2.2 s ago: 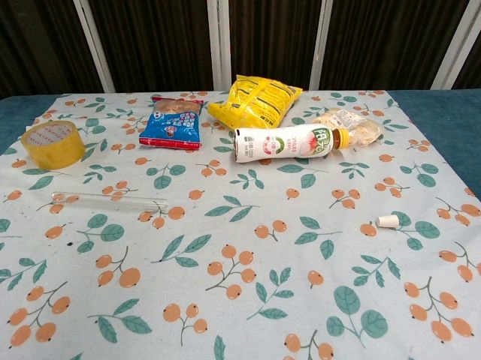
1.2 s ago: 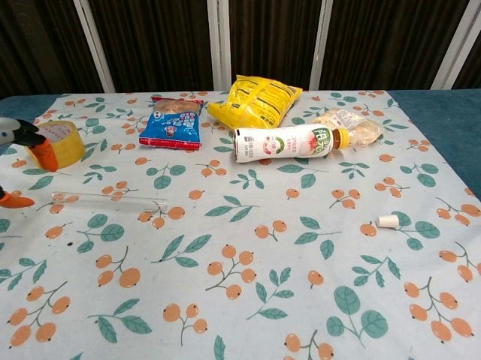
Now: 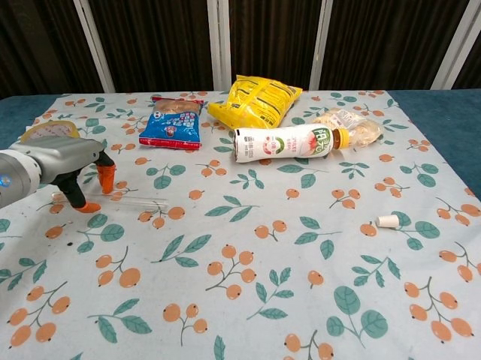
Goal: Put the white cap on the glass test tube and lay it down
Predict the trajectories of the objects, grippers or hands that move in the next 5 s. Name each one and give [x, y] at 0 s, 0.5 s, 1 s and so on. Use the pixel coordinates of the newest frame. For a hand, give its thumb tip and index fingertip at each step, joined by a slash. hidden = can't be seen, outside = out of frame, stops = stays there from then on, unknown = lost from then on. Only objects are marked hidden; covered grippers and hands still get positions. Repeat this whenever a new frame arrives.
glass test tube: [110, 201] [109, 202] [112, 199] [118, 190] [125, 173] [132, 146] [135, 112] [129, 97] [128, 100] stops
left robot hand: [99, 208]/[107, 193] [100, 209]/[106, 196] [102, 207]/[109, 193] [109, 196]/[114, 184] [116, 180]/[121, 169] [121, 155]/[125, 142] [123, 125]/[126, 112] [117, 111]/[120, 97] [116, 113]/[119, 100] stops
right robot hand: outside outside outside outside outside outside [434, 193]/[410, 113] [394, 217]/[375, 172] [395, 218]/[382, 184] [390, 218]/[379, 188] [391, 215]/[381, 183]

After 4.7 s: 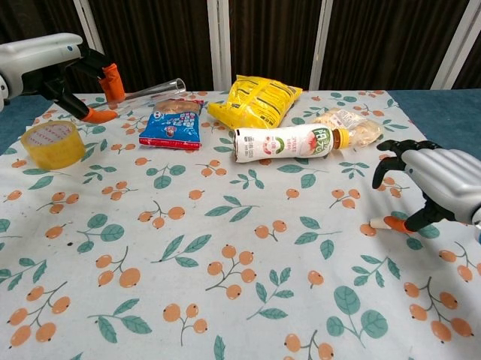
glass test tube: [129, 102] [129, 103] [126, 103] [124, 100] [124, 100] [125, 100] [126, 101] [133, 101] [151, 100] [177, 96] [193, 96]
white cap: [381, 223] [388, 225] [388, 224] [388, 224] [389, 222] [388, 220] [387, 218] [386, 192] [385, 129] [375, 76] [360, 66]
left robot hand: [117, 115]/[120, 101] [116, 115]/[119, 102] [114, 115]/[118, 102] [112, 112]/[115, 99] [112, 112]/[115, 98] [114, 112]/[117, 99] [114, 112]/[118, 99] [121, 114]/[124, 100] [139, 114]/[141, 101] [169, 111]/[166, 99] [185, 112]/[182, 100]
right robot hand: [385, 219]/[375, 187] [395, 213]/[386, 181] [386, 233]/[378, 200] [388, 233]/[382, 203] [389, 231]/[387, 204] [391, 229]/[391, 210] [391, 225]/[392, 211] [390, 198]/[390, 185] [389, 136]/[388, 121] [380, 83]/[379, 68] [365, 72]/[363, 57]

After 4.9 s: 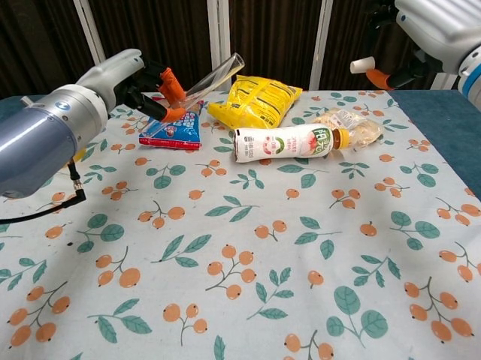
glass test tube: [192, 97] [195, 95] [197, 100] [199, 94] [201, 91] [202, 92] [203, 94] [202, 97] [201, 103] [205, 102] [209, 104]
white cap: [362, 65] [349, 69] [335, 72] [312, 53] [298, 38] [285, 41] [283, 45] [284, 47] [282, 48] [279, 52] [277, 54]
left robot hand: [185, 112]/[181, 101] [187, 111]/[183, 100] [189, 115]/[186, 103] [193, 108]/[189, 98] [194, 105]/[190, 95] [196, 106]/[192, 96] [198, 108]/[193, 98] [198, 111]/[193, 101] [197, 115]/[193, 106] [201, 115]/[197, 106] [204, 118]/[200, 109]
right robot hand: [368, 71]/[366, 56] [354, 76]/[352, 61] [341, 77]/[338, 62] [319, 58]/[315, 43] [305, 43]/[301, 28] [292, 46]/[287, 31] [290, 50]/[284, 35] [291, 52]/[285, 37] [289, 53]/[283, 38] [286, 57]/[280, 42] [284, 58]/[278, 43]

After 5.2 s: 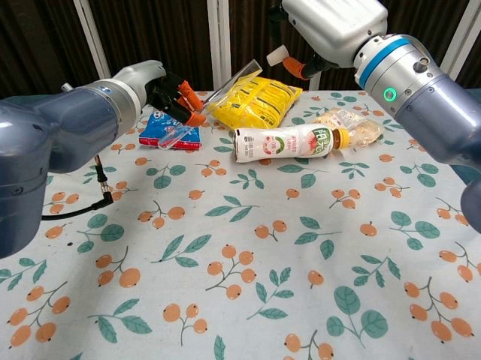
glass test tube: [210, 105] [213, 104] [215, 105] [216, 105] [216, 103] [217, 101] [219, 100] [222, 94] [207, 101] [198, 111] [203, 134]
white cap: [278, 56] [277, 58] [274, 58] [274, 60] [274, 60] [272, 61] [274, 61] [281, 57] [275, 100] [268, 115] [269, 140]
left robot hand: [205, 119]/[201, 110] [209, 119]/[204, 110] [210, 119]/[206, 110] [213, 117]/[207, 109] [213, 114]/[208, 106] [215, 112]/[210, 103] [217, 111]/[213, 102] [220, 106]/[215, 96] [209, 106]/[204, 96] [203, 116]/[198, 107] [202, 139]/[197, 129]
right robot hand: [284, 60]/[278, 45] [284, 63]/[277, 48] [282, 63]/[274, 48] [280, 65]/[273, 49] [281, 65]/[274, 50] [280, 66]/[272, 51] [282, 65]/[274, 49] [286, 64]/[255, 11] [307, 64]/[271, 0] [327, 59]/[296, 0] [343, 51]/[316, 0]

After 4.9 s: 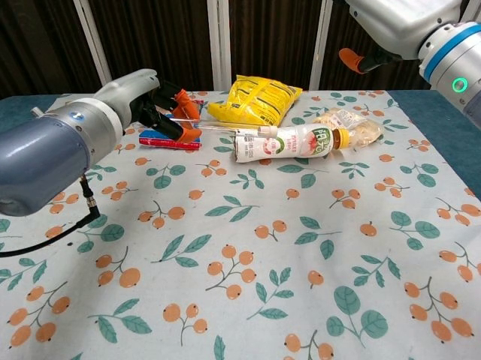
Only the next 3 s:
glass test tube: [200, 127] [216, 162] [204, 181] [183, 193] [160, 214] stops
white cap: [268, 132] [273, 169] [260, 188] [240, 202] [221, 191] stops
left robot hand: [201, 132]/[196, 122] [206, 166]/[202, 155] [194, 184]/[191, 173] [173, 198]/[171, 186] [157, 201]/[156, 176] [109, 185]/[111, 139] [44, 167]/[54, 94]
right robot hand: [340, 52]/[313, 0] [352, 48]/[328, 0] [349, 51]/[323, 0] [345, 56]/[319, 0] [363, 70]/[342, 0] [416, 97]/[398, 18] outside

